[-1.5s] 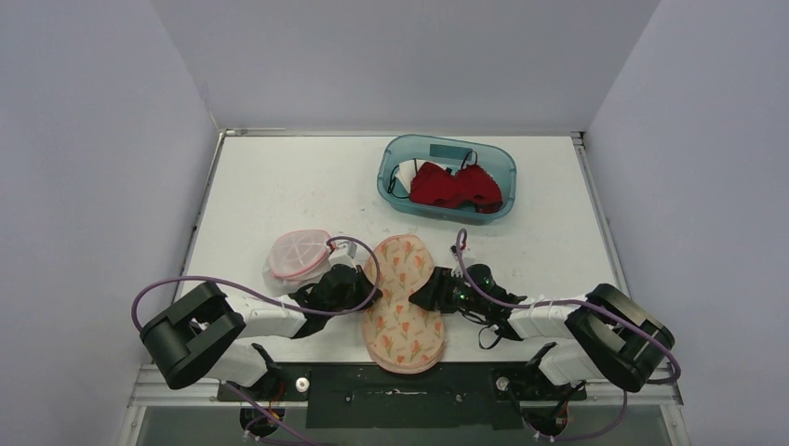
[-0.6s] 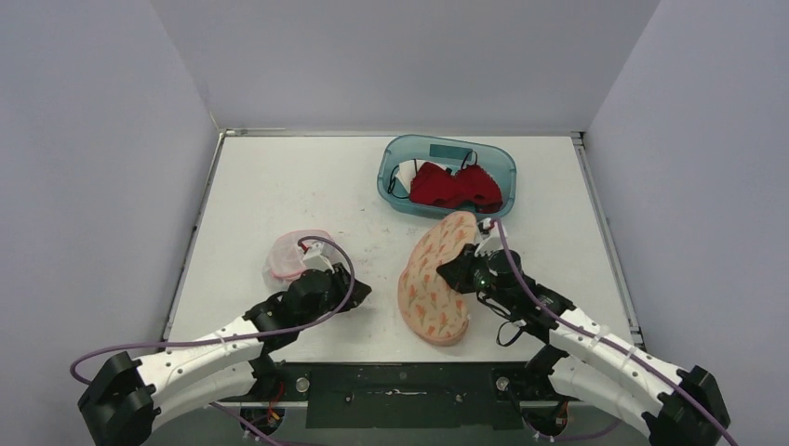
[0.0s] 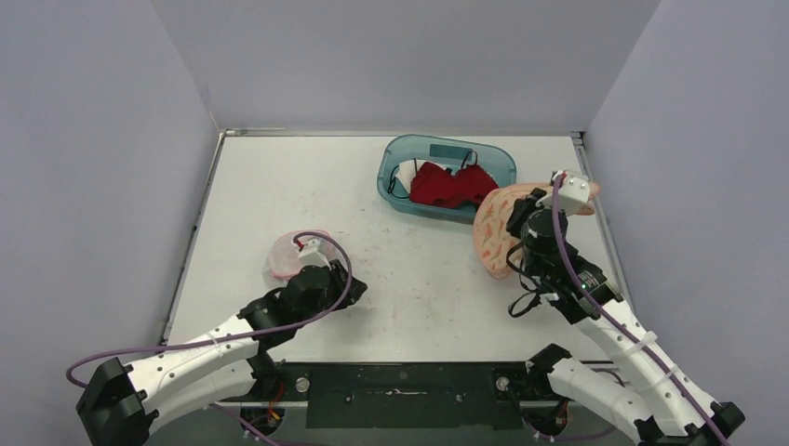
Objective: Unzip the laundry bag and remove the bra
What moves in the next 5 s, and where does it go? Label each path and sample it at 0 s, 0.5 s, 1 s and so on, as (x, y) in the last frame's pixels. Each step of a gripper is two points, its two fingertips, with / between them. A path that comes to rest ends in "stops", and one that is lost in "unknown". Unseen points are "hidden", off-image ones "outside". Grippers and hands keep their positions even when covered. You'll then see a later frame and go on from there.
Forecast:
peach patterned laundry bag: (528, 224) (545, 221) (562, 218) (559, 216) (561, 222) (561, 222) (566, 216) stops
robot's left gripper: (357, 286)/(365, 285) (365, 288)/(372, 286) (373, 292)/(380, 290) (380, 293)/(387, 291) (383, 294)/(390, 292) (387, 296)/(394, 295) (385, 296)/(392, 294) (379, 285)/(388, 283) (329, 266)/(357, 260) (283, 271)/(314, 258) (297, 269)/(325, 257)
robot's right gripper: (518, 201)/(522, 203) (582, 156)/(585, 159) (570, 208)/(572, 211) (555, 208)/(571, 229) (543, 211)/(569, 239) (543, 238)/(560, 255) (540, 228)/(557, 245) (541, 191)/(568, 218) (431, 208)/(469, 205) (420, 241)/(455, 240) (483, 195)/(508, 216)

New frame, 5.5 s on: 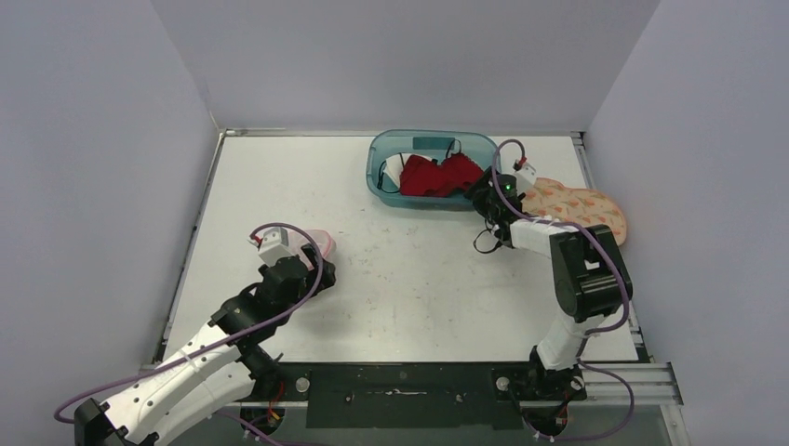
peach patterned laundry bag: (567, 214) (567, 214) (565, 214) (562, 204) (552, 197) stops
round pink mesh laundry bag: (301, 265) (301, 265) (301, 265) (301, 265) (301, 265) (301, 265) (301, 265) (301, 265) (311, 264) (339, 261) (392, 269)
robot's left gripper: (305, 276)/(331, 265) (307, 273)/(333, 262) (308, 281)/(333, 270) (312, 281)/(336, 271) (313, 283)/(337, 272) (307, 276)/(336, 264) (288, 276)/(322, 261) (257, 282)/(287, 261) (253, 284)/(281, 262) (265, 285)/(293, 266) (321, 277)/(346, 271)
robot's right gripper: (469, 188)/(487, 202) (480, 177)/(508, 193) (523, 211)/(549, 231) (516, 204)/(540, 223) (506, 199)/(532, 219) (509, 175)/(535, 200) (384, 249)/(418, 239) (331, 265)/(355, 263) (307, 253)/(326, 257) (347, 260)/(349, 260) (411, 266)/(413, 266)

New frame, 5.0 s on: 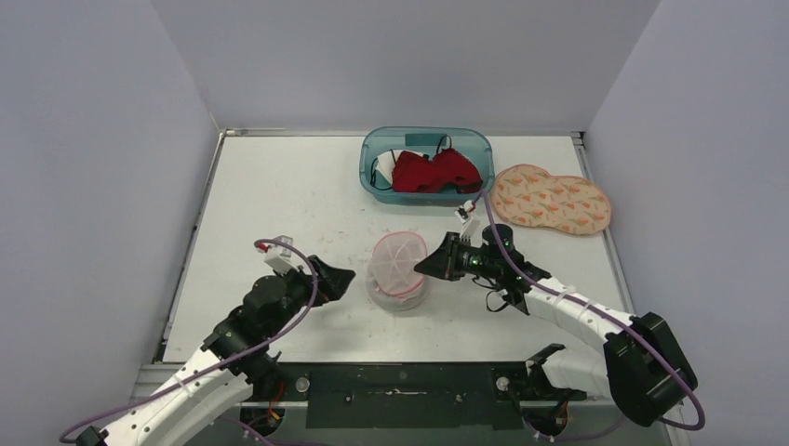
round pink mesh laundry bag: (398, 270) (402, 282) (403, 289) (404, 292) (398, 286) (388, 279) (372, 273) (359, 257) (355, 250) stops
robot's left gripper: (328, 276)/(353, 271) (362, 269)/(384, 269) (373, 266)/(393, 268) (382, 275)/(383, 275) (370, 267)/(371, 267) (354, 270)/(355, 269) (346, 262)/(347, 260) (333, 243)/(334, 241) (320, 242)/(321, 240) stops
robot's right gripper: (415, 268)/(417, 268) (422, 285)/(423, 285) (424, 290)/(425, 290) (424, 289)/(425, 289) (429, 267)/(447, 265) (423, 271)/(440, 272) (411, 271)/(427, 273) (384, 290)/(403, 275) (371, 287)/(388, 271) (345, 278)/(365, 265) (388, 267)/(409, 264)

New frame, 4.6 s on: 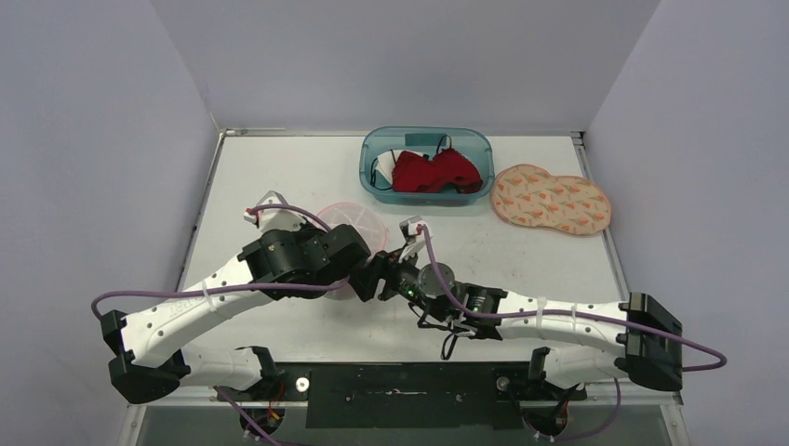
round pink mesh laundry bag: (350, 250) (352, 251) (354, 252) (356, 253) (357, 253) (359, 252) (361, 252) (363, 253) (367, 253) (380, 258) (405, 270)
robot's left gripper: (322, 239)/(324, 238) (320, 239)/(322, 237) (323, 241)/(325, 239) (326, 241)/(327, 239) (327, 241)/(329, 239) (330, 240)/(331, 238) (331, 239)/(332, 237) (333, 240)/(334, 238) (337, 244)/(338, 242) (349, 251)/(351, 250) (377, 265)/(378, 264)
robot's right gripper: (345, 272)/(366, 263) (386, 270)/(410, 264) (356, 285)/(369, 270) (356, 284)/(367, 268) (355, 286)/(367, 270) (354, 284)/(364, 272) (359, 280)/(365, 272) (363, 275)/(367, 272) (372, 275)/(374, 274) (395, 279)/(397, 278) (415, 304)/(417, 302)

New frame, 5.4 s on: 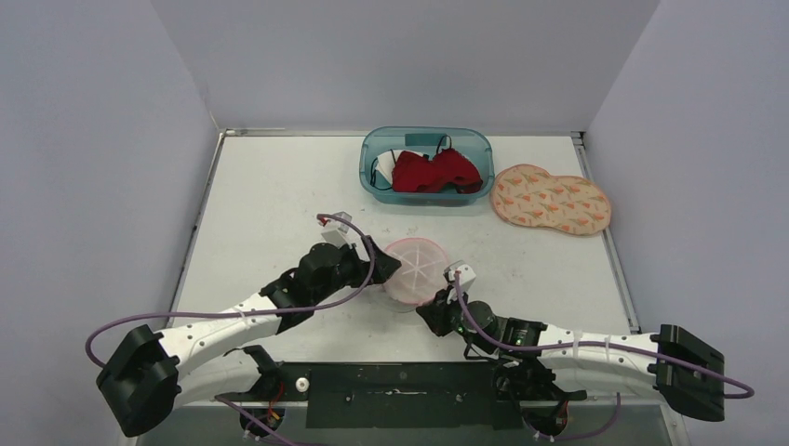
robot's left gripper: (374, 264)/(399, 262) (375, 300)/(395, 292) (382, 298)/(392, 292) (385, 293)/(386, 292) (379, 291)/(381, 291) (393, 267)/(394, 267) (366, 282)/(389, 279) (375, 306)/(388, 300) (383, 295)/(384, 295) (380, 288)/(381, 288) (400, 268)/(401, 268)
robot's right gripper: (417, 308)/(419, 307) (410, 308)/(412, 307) (395, 311)/(397, 309) (394, 313)/(397, 311) (414, 308)/(416, 306) (415, 313)/(417, 312) (403, 317)/(405, 315) (384, 317)/(386, 315) (387, 314)/(389, 312) (405, 309)/(408, 307) (409, 305)/(412, 304)

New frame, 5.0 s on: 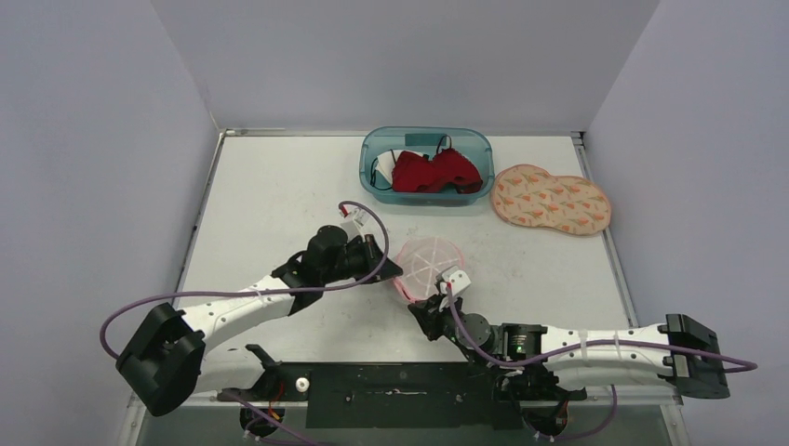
round pink mesh laundry bag: (429, 272) (417, 281) (409, 285) (406, 283) stops
robot's left gripper: (400, 269)/(401, 269) (366, 285)/(386, 279) (373, 305)/(393, 295) (383, 291)/(384, 290) (374, 284)/(375, 283) (374, 270)/(375, 269) (355, 294)/(375, 281) (377, 308)/(391, 299) (381, 294)/(382, 293) (378, 286)/(379, 285) (381, 278)/(382, 277)
robot's right gripper: (409, 306)/(412, 304) (402, 313)/(405, 311) (391, 316)/(393, 314) (390, 316)/(392, 314) (406, 307)/(409, 306) (411, 306)/(413, 304) (403, 311)/(406, 309) (389, 315)/(391, 313) (390, 315)/(392, 313) (401, 305)/(404, 304) (409, 304)/(412, 302)

